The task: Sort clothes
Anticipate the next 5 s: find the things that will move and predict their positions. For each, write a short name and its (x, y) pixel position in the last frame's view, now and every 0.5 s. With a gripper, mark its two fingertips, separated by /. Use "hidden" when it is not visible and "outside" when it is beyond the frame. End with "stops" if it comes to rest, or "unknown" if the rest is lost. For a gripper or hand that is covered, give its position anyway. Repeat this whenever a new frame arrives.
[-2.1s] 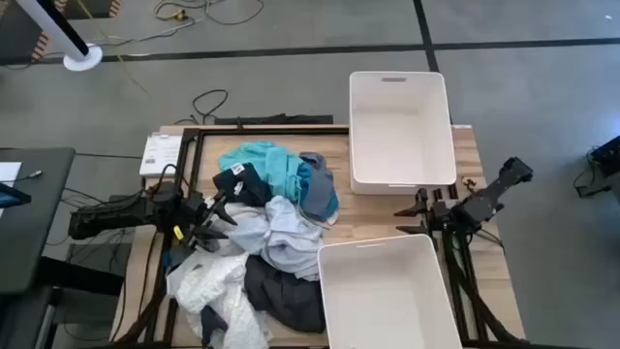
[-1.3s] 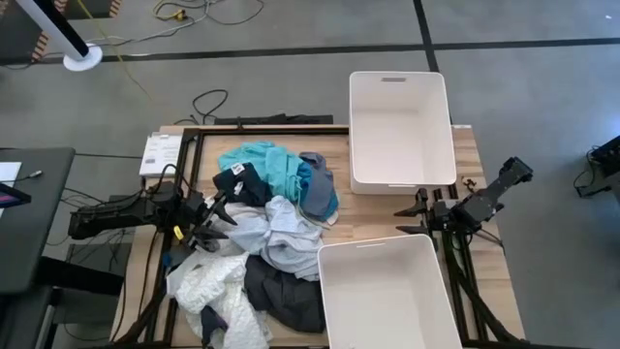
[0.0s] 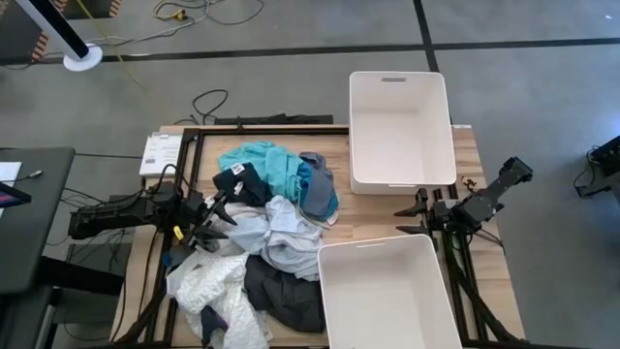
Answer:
robot's right gripper: (395, 226)/(393, 213) (395, 226)/(393, 213) (395, 226)/(393, 213) (395, 226)/(393, 213) (397, 223)/(395, 210) (404, 217)/(402, 203) (430, 201)/(428, 185) (454, 177)/(454, 160) (411, 186)/(413, 167) (356, 199)/(360, 181) (344, 170)/(352, 152)

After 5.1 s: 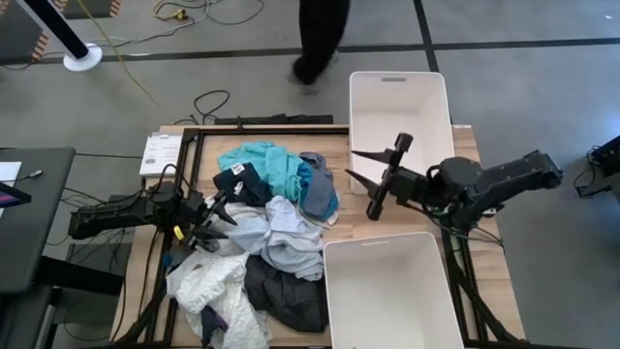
robot's right gripper: (345, 168)/(352, 150) (327, 179)/(331, 161) (297, 196)/(298, 180) (279, 207)/(278, 191) (272, 216)/(271, 200) (274, 228)/(272, 209) (274, 211)/(273, 189) (311, 205)/(309, 181) (300, 200)/(301, 180) (285, 209)/(287, 194) (277, 207)/(281, 193)

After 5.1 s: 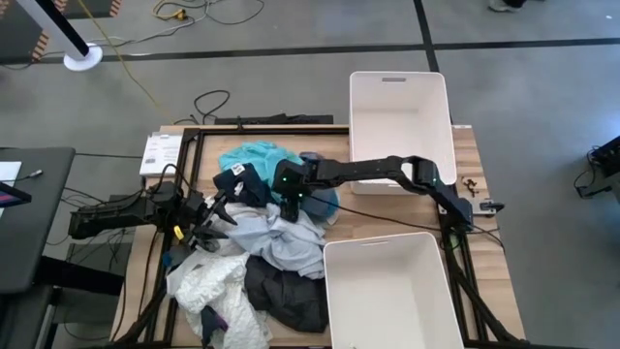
light blue shirt: (280, 238) (280, 238) (279, 237) (278, 230) (279, 220) (294, 189) (347, 113) (376, 103) (388, 138) (382, 151) (376, 164)
white plastic bin: (401, 133) (401, 133) (401, 133) (401, 133) (401, 133) (401, 133) (401, 133) (401, 133) (401, 133) (400, 142) (398, 152)
robot's right gripper: (279, 211)/(282, 199) (282, 210)/(282, 196) (294, 240)/(293, 223) (295, 241)/(294, 238) (288, 222)/(288, 222) (305, 174)/(305, 174) (352, 96)/(352, 96) (398, 63)/(398, 63) (387, 119)/(387, 118) (379, 150)/(381, 148) (369, 169)/(374, 161)

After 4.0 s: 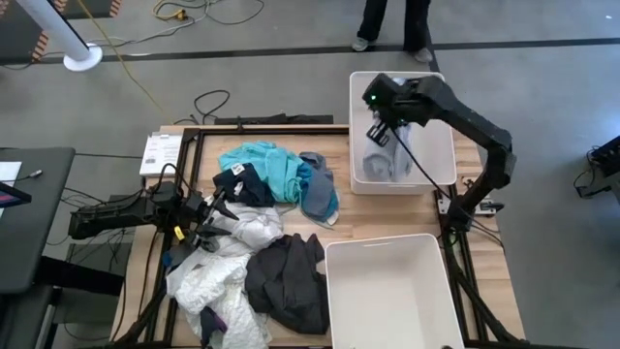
light blue shirt: (388, 138) (382, 151) (376, 164) (370, 176) stops
white plastic bin: (401, 133) (400, 142) (398, 152) (397, 161) stops
robot's left gripper: (239, 222)/(233, 234) (239, 222)/(233, 234) (239, 222)/(233, 234) (239, 222)/(233, 234) (236, 218)/(229, 231) (231, 211)/(224, 224) (235, 175)/(237, 187) (235, 166)/(245, 182) (240, 177)/(249, 192) (246, 184)/(246, 186) (240, 175)/(241, 176)
robot's right gripper: (387, 119)/(387, 118) (379, 150)/(381, 148) (369, 169)/(374, 161) (369, 150)/(376, 141) (355, 149)/(358, 136) (326, 206)/(324, 191) (299, 230)/(296, 215) (291, 240)/(288, 225) (294, 253)/(290, 238) (297, 262)/(291, 247) (288, 230)/(287, 215)

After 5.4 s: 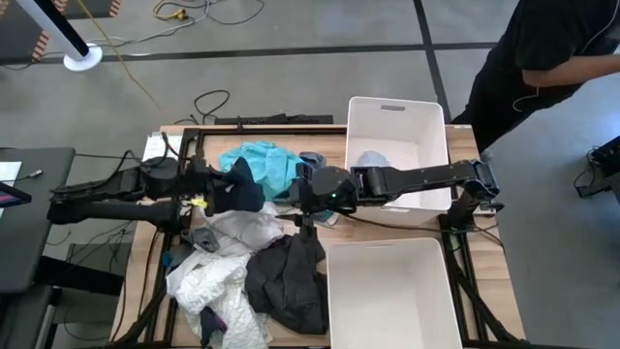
navy garment with white label: (239, 188) (247, 199) (251, 207) (256, 206) (276, 189) (321, 152) (371, 133) (394, 139) (397, 152) (399, 160) (397, 163)
robot's left gripper: (238, 178)/(238, 179) (251, 192)/(251, 194) (258, 209)/(258, 210) (259, 208)/(258, 213) (244, 195)/(242, 208) (239, 200)/(238, 213) (244, 215)/(242, 227) (249, 220)/(247, 232) stops
robot's right gripper: (275, 216)/(275, 196) (260, 206)/(262, 184) (256, 210)/(256, 190) (257, 205)/(257, 203) (277, 195)/(277, 194) (333, 144)/(333, 143) (387, 134)/(388, 133) (399, 140)/(401, 139) (399, 154)/(400, 153) (394, 156)/(395, 155) (391, 161)/(393, 159)

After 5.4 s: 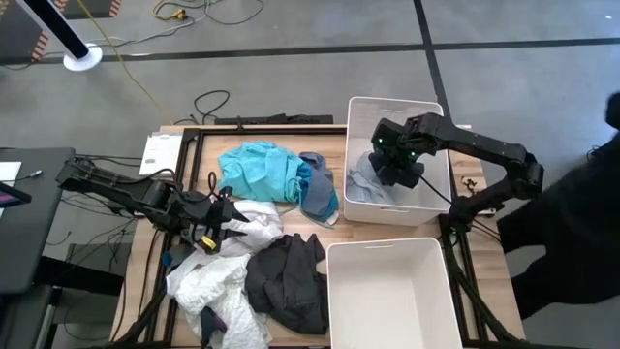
pale grey garment: (235, 233) (235, 233) (235, 233) (238, 232) (238, 230) (235, 222) (241, 217) (243, 220) (245, 224) (249, 219) (264, 205)
robot's left gripper: (249, 223)/(246, 234) (250, 231)/(247, 246) (255, 223)/(254, 238) (257, 229)/(257, 231) (263, 217)/(263, 218) (250, 188)/(251, 190) (259, 181)/(259, 183) (267, 190)/(267, 192) (275, 194)/(275, 196) (272, 189)/(272, 194) (254, 181)/(254, 193)
robot's right gripper: (394, 166)/(396, 163) (389, 168)/(400, 155) (385, 173)/(395, 159) (382, 178)/(392, 163) (367, 171)/(377, 155) (332, 196)/(336, 174) (295, 209)/(296, 186) (268, 205)/(269, 183) (263, 210)/(263, 192) (263, 201)/(263, 199) (285, 188)/(285, 187)

